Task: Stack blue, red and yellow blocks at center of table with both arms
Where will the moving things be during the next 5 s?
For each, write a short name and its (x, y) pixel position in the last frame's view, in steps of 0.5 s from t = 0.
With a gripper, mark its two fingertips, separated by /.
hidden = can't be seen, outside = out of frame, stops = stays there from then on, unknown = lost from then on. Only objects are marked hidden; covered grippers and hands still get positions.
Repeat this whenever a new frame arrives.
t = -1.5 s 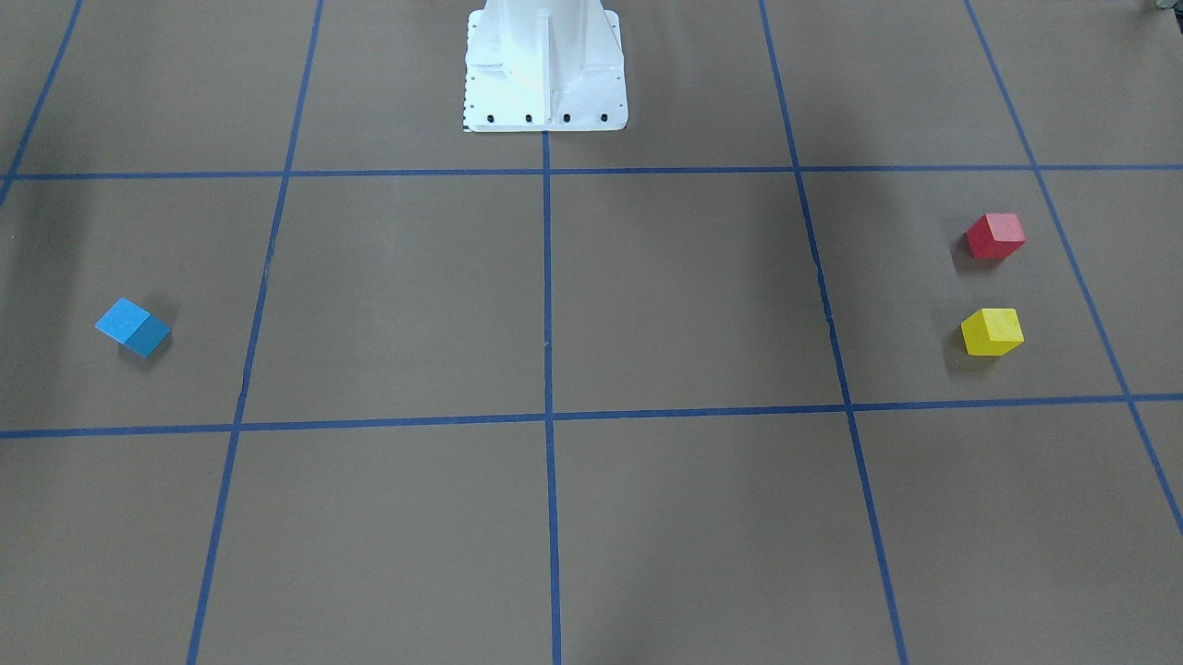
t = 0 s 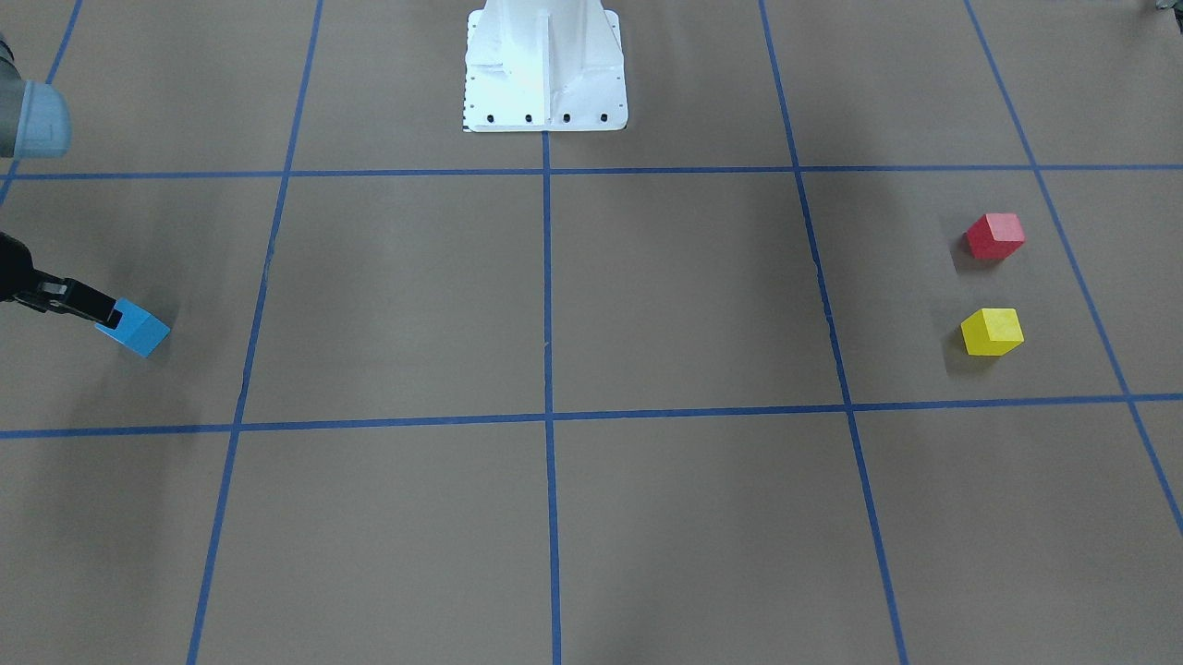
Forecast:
blue block: (133, 327) (133, 327) (135, 329) (137, 333) (213, 328) (364, 316) (506, 305) (530, 303) (549, 302) stops
robot's right gripper: (114, 321)/(48, 307) (134, 326)/(69, 310) (155, 324)/(91, 309) (155, 326)/(112, 316) (185, 331)/(145, 327) (363, 323)/(321, 326) (533, 303)/(494, 309) (561, 295)/(524, 297) (566, 297)/(529, 295) (570, 296)/(533, 296) (579, 296)/(532, 296)

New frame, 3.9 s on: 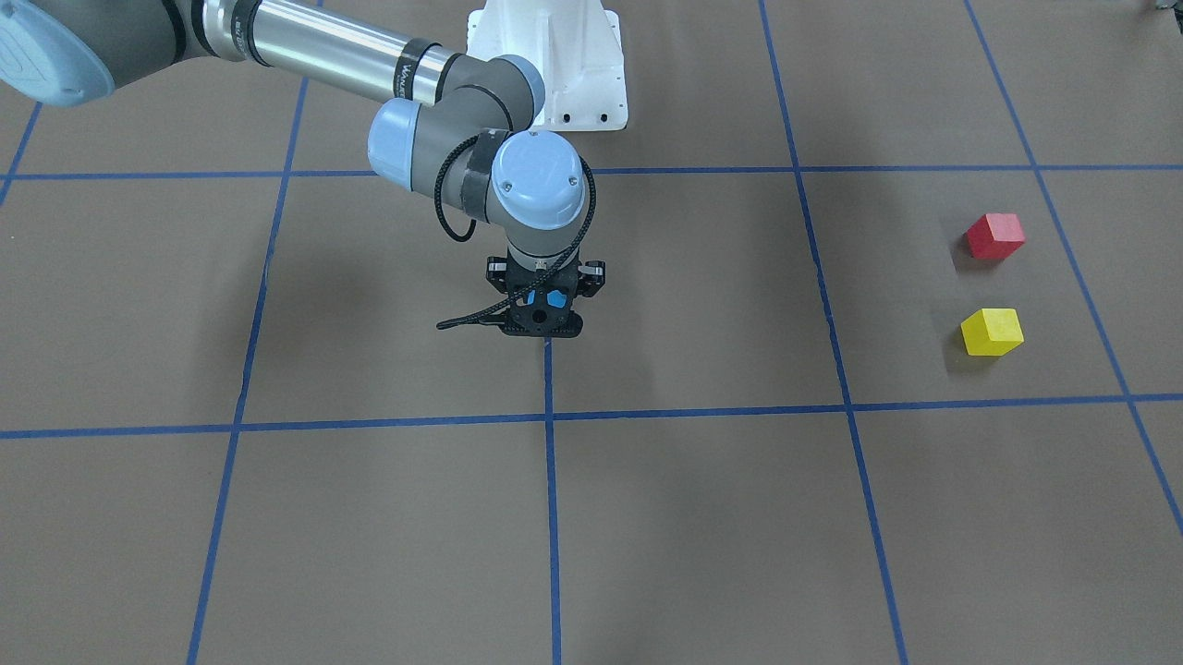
red block: (994, 235) (994, 235) (994, 235) (994, 235) (994, 235) (994, 235) (994, 235) (994, 235) (994, 235) (977, 228) (950, 216)
robot's left gripper: outside outside outside outside outside/(1148, 226) (1132, 223)/(1068, 221) (1069, 220)/(1011, 227) (1039, 229)/(984, 236) (1025, 231)/(971, 238) (1004, 236)/(970, 240) (974, 218)/(941, 220)
robot's right gripper: (566, 297)/(528, 296) (569, 296)/(533, 295) (576, 296)/(533, 296) (596, 294)/(531, 296) (523, 337)/(450, 338) (381, 383)/(303, 389) (334, 397)/(254, 404) (327, 399)/(249, 406) (323, 399)/(244, 405) stops

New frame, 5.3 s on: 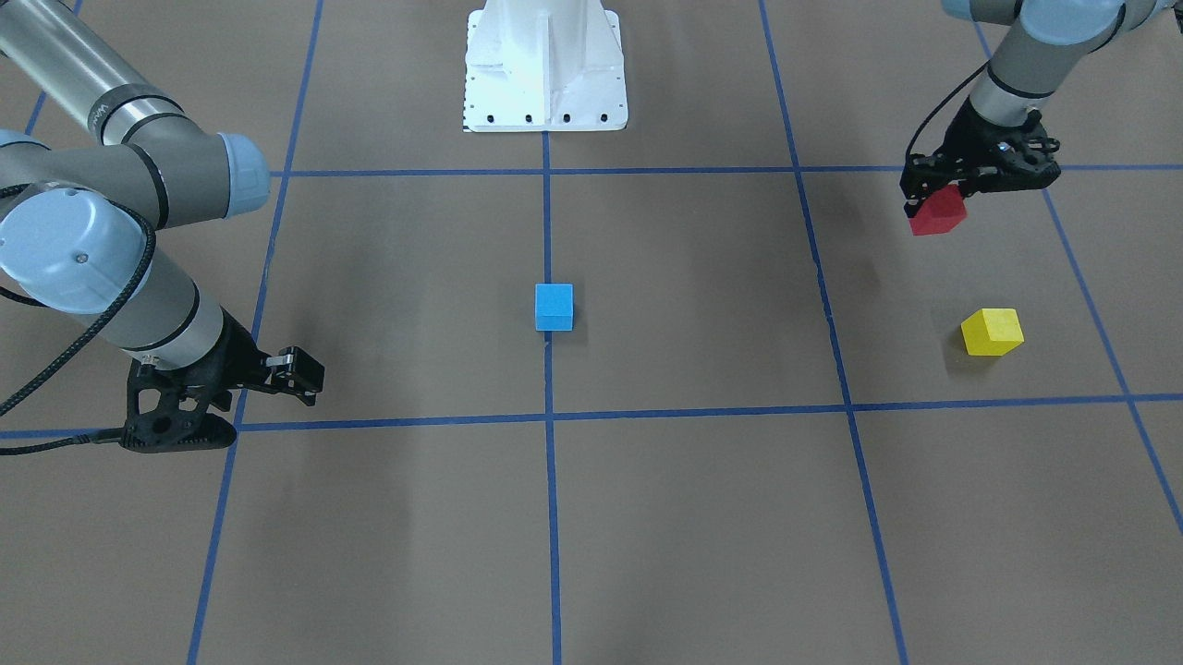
red block: (935, 211) (803, 233) (656, 266) (600, 277) (562, 284) (558, 286) stops
robot's left gripper: (941, 214)/(907, 216) (823, 231)/(784, 237) (666, 264)/(626, 271) (593, 292)/(553, 295) (581, 287)/(542, 286) (575, 283)/(537, 282) (572, 287)/(534, 286) (572, 293)/(534, 291) (574, 295)/(536, 293) (583, 292)/(518, 288) (595, 282)/(524, 278)
robot's right gripper: (311, 398)/(233, 404) (301, 396)/(223, 403) (262, 401)/(182, 407) (134, 409)/(49, 417) (56, 400)/outside stops

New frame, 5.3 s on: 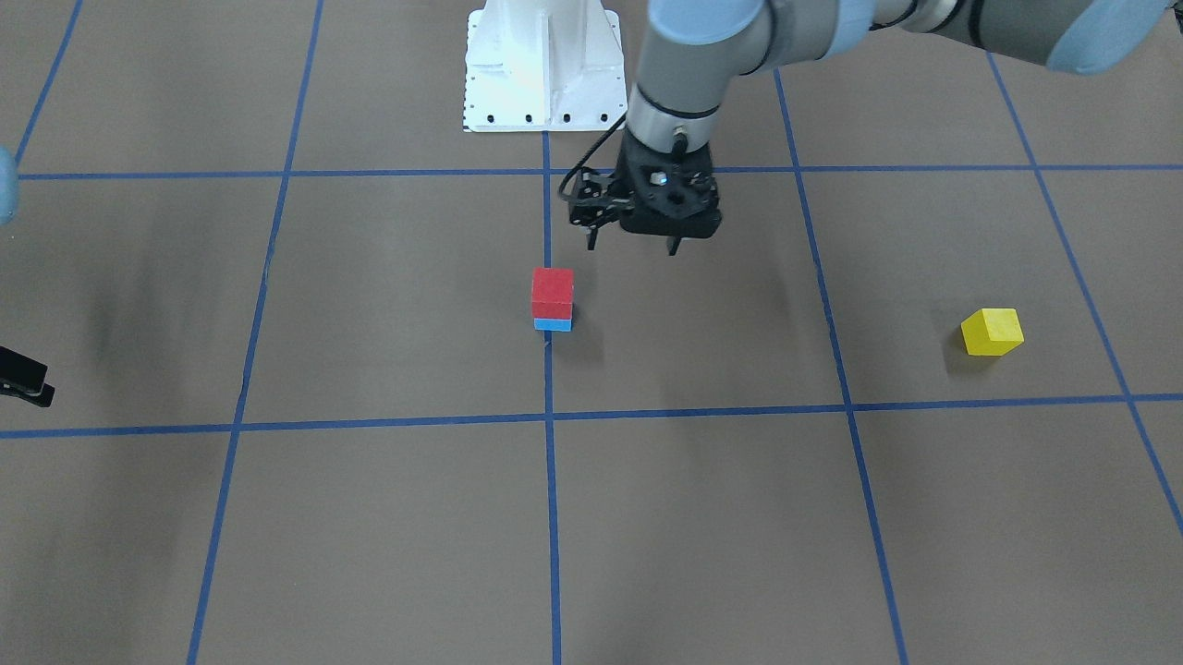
yellow block: (991, 331) (991, 331) (991, 331) (991, 331) (991, 331) (991, 331) (991, 331) (991, 331) (983, 330) (927, 314) (871, 299)
robot's left gripper: (666, 256)/(592, 250) (913, 249)/(837, 245) (1036, 280)/(964, 276) (1050, 309)/(984, 306) (1047, 327)/(983, 325) (1040, 341)/(978, 341) (1038, 345)/(977, 346) (1031, 344)/(970, 345) (1018, 343)/(961, 343) (989, 334)/(955, 332) (957, 314)/(920, 311)

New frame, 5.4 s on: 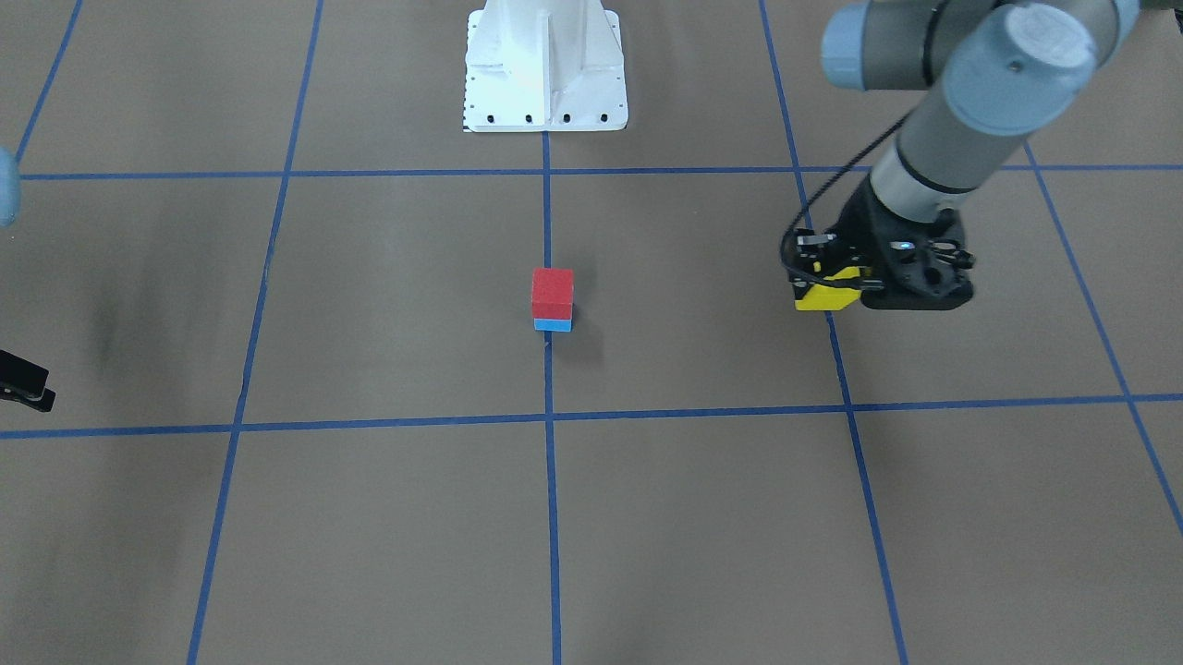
yellow block: (826, 286) (624, 269) (561, 276) stops
robot's left gripper: (840, 295)/(797, 294) (647, 277)/(605, 277) (575, 292)/(534, 291) (572, 292)/(532, 291) (573, 291)/(533, 291) (580, 289)/(530, 288) (588, 280)/(517, 278) (706, 264)/(633, 257) (970, 262)/(897, 257) outside/(1120, 264) outside
robot's right gripper: (48, 403)/outside (49, 403)/outside (48, 403)/outside (47, 403)/outside (47, 403)/outside (47, 403)/outside (47, 403)/outside (37, 402)/outside outside outside outside

